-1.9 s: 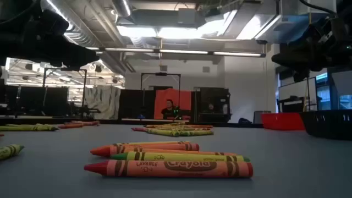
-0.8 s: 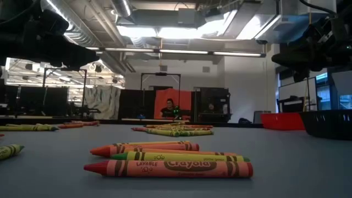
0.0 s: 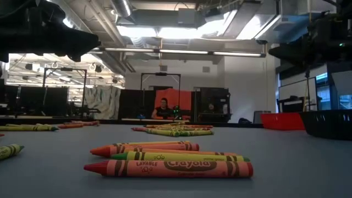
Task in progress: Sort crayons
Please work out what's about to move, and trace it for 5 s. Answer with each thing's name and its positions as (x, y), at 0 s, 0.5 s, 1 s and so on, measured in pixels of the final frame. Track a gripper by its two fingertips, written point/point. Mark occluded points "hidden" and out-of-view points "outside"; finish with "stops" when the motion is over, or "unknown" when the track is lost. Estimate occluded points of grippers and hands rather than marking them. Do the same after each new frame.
red crayon: (202, 127) (202, 127) (202, 127) (202, 127) (202, 127) (202, 127) (203, 122) (221, 87) (254, 89) (268, 108) hidden
robot's left gripper: (101, 43)/(97, 38) (104, 46)/(104, 43) (109, 45)/(109, 42) (111, 43)/(112, 41) (117, 43)/(117, 41) (117, 42)/(117, 39) (115, 31)/(116, 28) stops
robot's right gripper: (268, 53)/(268, 54) (254, 66)/(254, 66) (224, 82)/(224, 82) (205, 103)/(206, 103) (200, 119)/(201, 119) (203, 125)/(203, 125) (203, 117)/(203, 117) (223, 85)/(223, 85) (257, 90)/(257, 90) (270, 107)/(270, 107) (272, 114)/(272, 114)

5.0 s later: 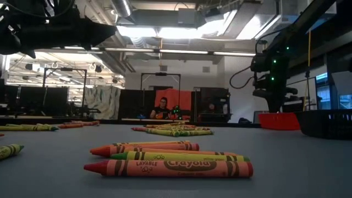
orange crayon: (190, 126) (190, 126) (190, 126) (190, 126) (190, 126) (190, 126) (190, 126) (190, 126) (191, 106) (217, 85) (251, 94)
robot's right gripper: (272, 114)/(272, 114) (270, 108)/(274, 108) (233, 96)/(236, 97) (202, 100)/(204, 101) (191, 112)/(194, 112) (190, 122)/(193, 123) (191, 126)/(194, 126) (193, 125)/(194, 125) (199, 101)/(200, 101) (225, 82)/(226, 82) (260, 94)/(261, 94)

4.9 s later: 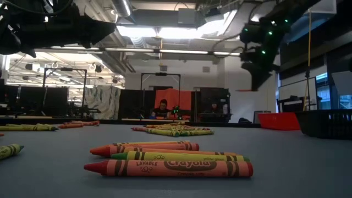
orange crayon: (246, 91) (268, 107) hidden hidden hidden hidden hidden hidden hidden hidden hidden
yellow-orange crayon: (195, 129) (195, 129) (195, 129) (195, 129) (195, 129) (195, 129) (195, 129) (195, 129) (195, 129) (195, 129) (205, 117)
robot's left gripper: (115, 29)/(115, 25) (115, 29)/(115, 25) (115, 29)/(115, 25) (115, 29)/(115, 25) (122, 37)/(123, 34) (130, 45)/(131, 42) stops
robot's right gripper: (254, 91)/(255, 91) (274, 106)/(275, 106) (276, 115)/(277, 114) (275, 114)/(279, 113) (243, 89)/(248, 90) (206, 86)/(211, 88) (190, 103)/(195, 105) (185, 118)/(191, 120) (188, 125)/(193, 125) (194, 128)/(197, 127) (200, 125)/(201, 124)

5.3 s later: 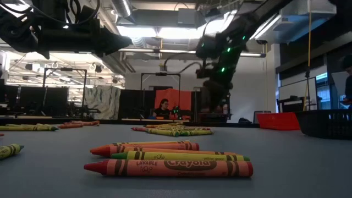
yellow-orange crayon: (211, 110) (233, 108) (256, 106) (273, 105) hidden hidden hidden hidden hidden hidden hidden
robot's left gripper: (130, 44)/(131, 41) (130, 44)/(131, 41) (130, 44)/(131, 41) (130, 44)/(131, 41) (130, 44)/(131, 41) (130, 46)/(131, 43) (149, 85)/(150, 84) (152, 112)/(153, 111) (154, 122)/(153, 123) (154, 123)/(153, 124) (152, 128)/(152, 129)
robot's right gripper: (212, 107)/(212, 106) (233, 78)/(233, 78) (264, 91)/(265, 91) (270, 105)/(270, 105) (270, 112)/(273, 111) (252, 93)/(255, 93) (219, 64)/(221, 65) (201, 55)/(202, 56) (194, 67)/(196, 67) stops

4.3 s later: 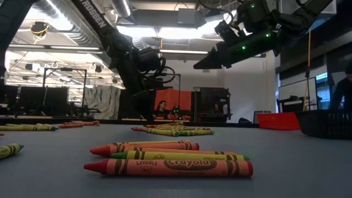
pale orange crayon: (156, 126) (156, 126) (156, 126) (156, 126) (156, 120) (161, 87) (171, 50) (177, 43) (184, 48) (191, 53) (218, 67)
robot's left gripper: (153, 122)/(152, 124) (152, 127)/(151, 128) (152, 128)/(151, 129) (151, 128)/(151, 128) (150, 125)/(150, 126) (155, 86)/(155, 86) (164, 56)/(164, 56) (169, 49)/(169, 49) (169, 49)/(169, 49) (168, 53)/(169, 52) (167, 57)/(168, 57)
robot's right gripper: (194, 66)/(196, 67) (194, 66)/(196, 67) (194, 66)/(196, 66) (194, 66)/(196, 66) (193, 65)/(195, 66) (192, 64)/(195, 66) (188, 48)/(188, 52) (173, 35)/(173, 39) (171, 36)/(171, 37) (179, 52)/(179, 52) (225, 67)/(226, 66)

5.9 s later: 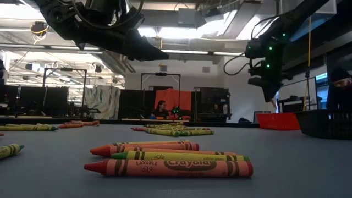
robot's left gripper: (167, 57)/(168, 57) (167, 57)/(168, 57) (168, 55)/(169, 55) (163, 83)/(165, 83) (165, 86)/(165, 85) stops
robot's right gripper: (267, 101)/(268, 101) (270, 107)/(274, 107) (247, 90)/(252, 90) (207, 69)/(210, 70) (191, 90)/(194, 90) (179, 111)/(182, 110) (179, 121)/(181, 120) (179, 122)/(181, 120) (181, 121)/(181, 121) (181, 120)/(181, 120) (184, 106)/(184, 106)

